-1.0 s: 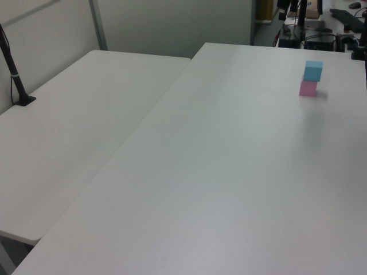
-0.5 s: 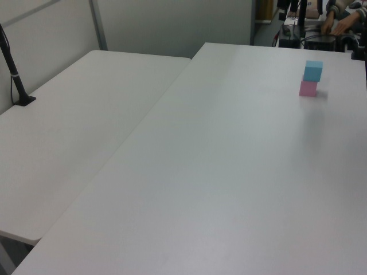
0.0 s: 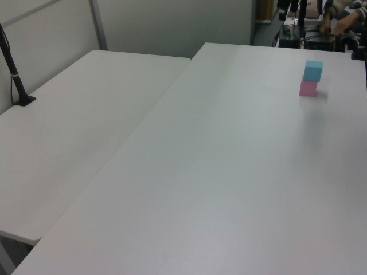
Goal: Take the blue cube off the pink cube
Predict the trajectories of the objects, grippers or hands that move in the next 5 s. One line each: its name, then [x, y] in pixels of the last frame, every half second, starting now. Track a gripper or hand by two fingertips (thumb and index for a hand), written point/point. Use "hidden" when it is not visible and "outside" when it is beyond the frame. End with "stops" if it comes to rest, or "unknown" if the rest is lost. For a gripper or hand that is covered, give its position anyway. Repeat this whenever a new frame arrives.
blue cube: [313, 71] [313, 71] [313, 71] [313, 71] [313, 71] [313, 71] [313, 71] [313, 71] [296, 59] [265, 76] [252, 97]
hand on the right: [334, 29]/[330, 34] [334, 29]/[330, 34] [334, 29]/[330, 34] [335, 29]/[330, 34] [335, 29]/[330, 34] [334, 29]/[329, 34] outside outside [353, 7]/[348, 6] [354, 7]/[349, 7] outside
gripper: [293, 12]/[282, 20] [293, 12]/[282, 20] [303, 12]/[299, 22] [326, 15]/[323, 24] [318, 44]/[318, 53] [317, 52]/[317, 61] [314, 60]/[314, 70] [314, 66]/[314, 71] [303, 50]/[302, 56] [265, 69]/[262, 76] [254, 92]/[250, 98]

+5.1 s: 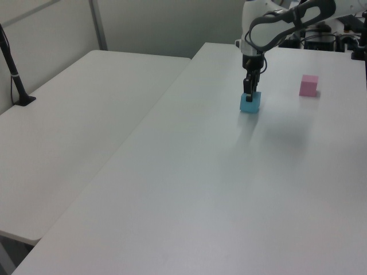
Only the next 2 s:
gripper: [253, 96]/[250, 102] [253, 92]/[246, 102] [287, 46]/[279, 52] [312, 12]/[303, 16] [304, 14]/[296, 21]

